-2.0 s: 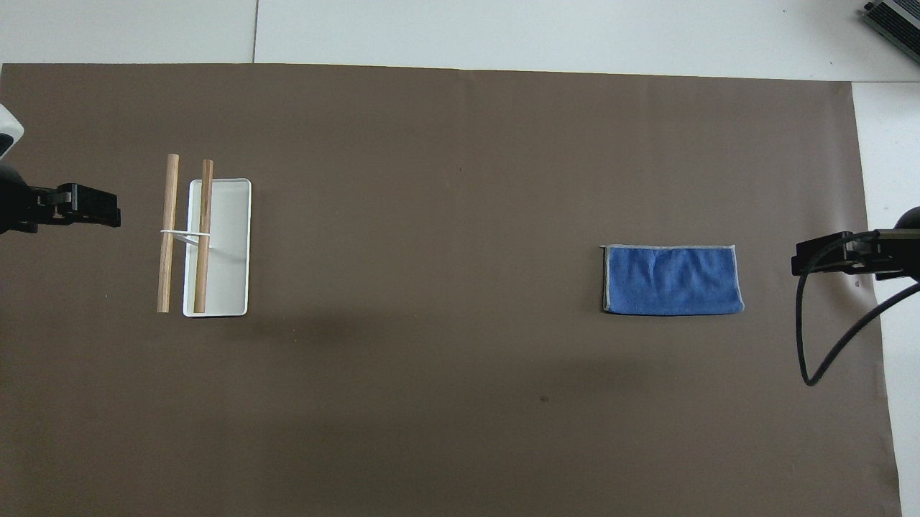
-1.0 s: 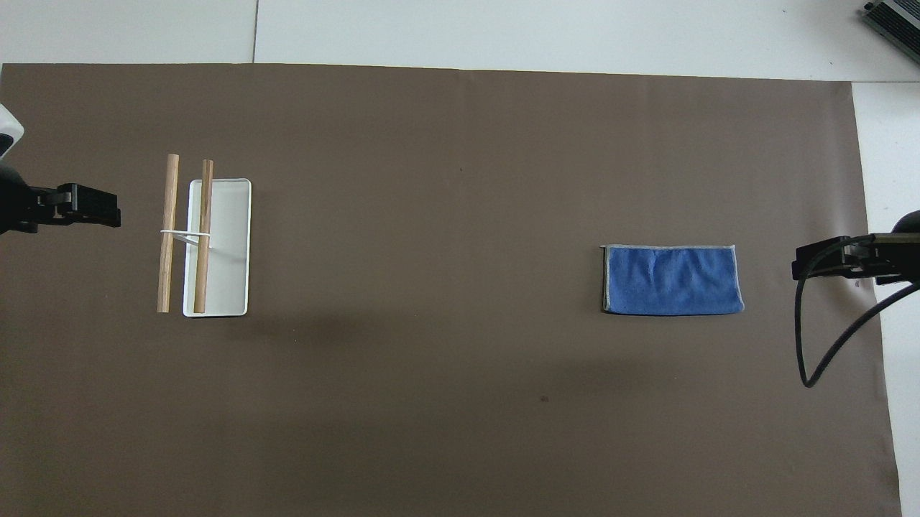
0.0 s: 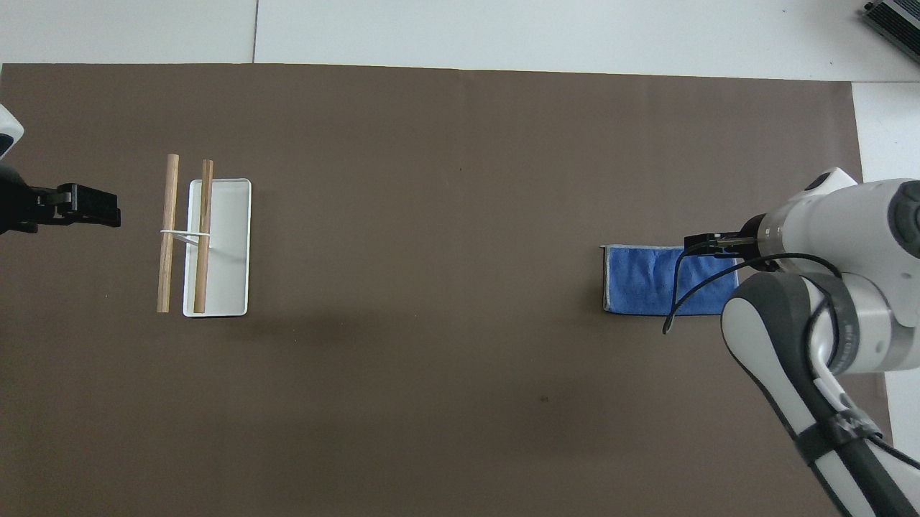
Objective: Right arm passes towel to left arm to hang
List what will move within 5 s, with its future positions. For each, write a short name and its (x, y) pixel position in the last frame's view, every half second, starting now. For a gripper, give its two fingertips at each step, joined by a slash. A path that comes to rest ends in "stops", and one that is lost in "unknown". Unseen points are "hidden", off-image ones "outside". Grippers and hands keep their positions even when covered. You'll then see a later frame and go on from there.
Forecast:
blue towel: (673, 280) (673, 280) (673, 277) (671, 272) (676, 253) (677, 230) (616, 207) (507, 191) (433, 190) (389, 187) (359, 176)
left gripper: (119, 215)/(118, 223) (119, 215)/(118, 223) (119, 215)/(118, 223) (119, 215)/(118, 223) (119, 215)/(118, 223) (122, 215)/(120, 223) (140, 212)/(134, 222) (192, 160)/(146, 211) (226, 123)/(209, 197) (285, 126)/(278, 201) (321, 143)/(315, 217)
right gripper: (686, 244)/(687, 253) (667, 259)/(674, 266) (670, 268)/(674, 274) (676, 261)/(679, 266) (687, 236)/(689, 242) (687, 210)/(689, 215) (631, 183)/(632, 188) (532, 162)/(531, 167) (468, 164)/(465, 170) (430, 164)/(427, 170) (398, 156)/(395, 161)

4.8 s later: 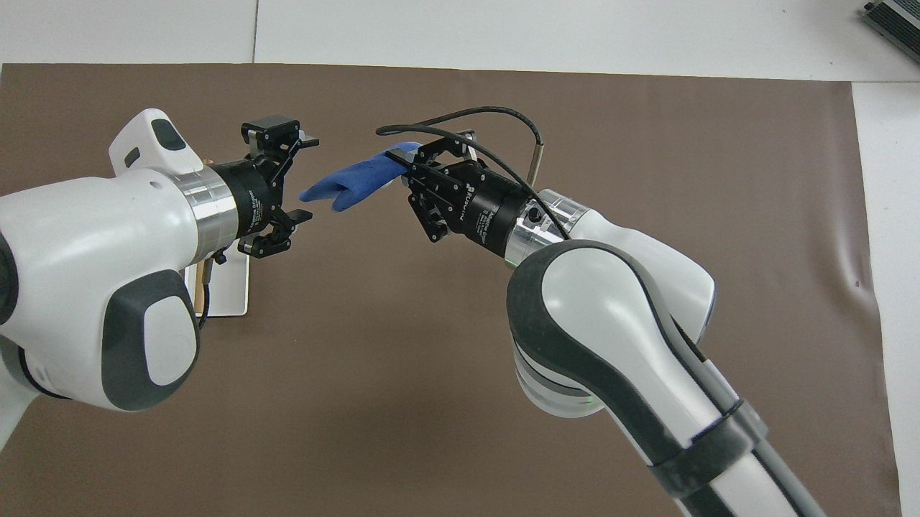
blue towel: (359, 177) (358, 174) (359, 171) (366, 170) (356, 183) (322, 196) (196, 193) (183, 198) (160, 194) (175, 196) (179, 197)
left gripper: (319, 142)/(312, 215) (326, 146)/(321, 219) (326, 167)/(326, 198) (323, 176)/(323, 184) (304, 171)/(304, 177) (266, 166)/(266, 172) (148, 173)/(148, 179) (108, 181)/(108, 186) (78, 175)/(78, 181) (99, 173)/(99, 179) (110, 166)/(110, 177)
right gripper: (398, 157)/(395, 162) (398, 154)/(395, 160) (402, 151)/(399, 157) (412, 141)/(400, 149) (467, 135)/(457, 143) (529, 136)/(523, 143) (595, 167)/(597, 176) (686, 176)/(689, 186) (771, 217)/(775, 224) (780, 231)/(784, 238) (781, 237)/(785, 244)

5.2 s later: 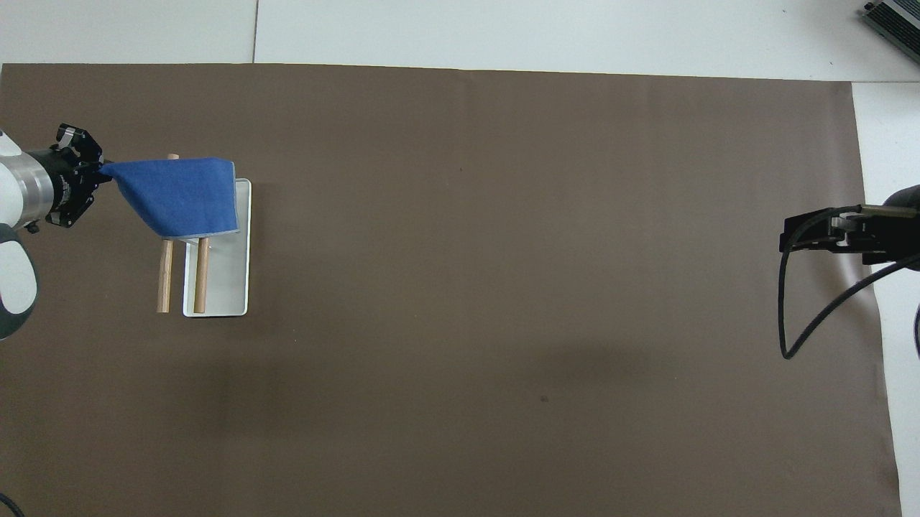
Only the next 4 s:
blue towel: (180, 197) (198, 198) stops
left gripper: (112, 164)/(112, 177) (85, 135)/(78, 187) (56, 116)/(42, 173) (68, 124)/(37, 180) (71, 178)/(13, 215) (75, 214)/(55, 223) (88, 218)/(84, 224) (107, 216)/(104, 223) (102, 217)/(99, 224)

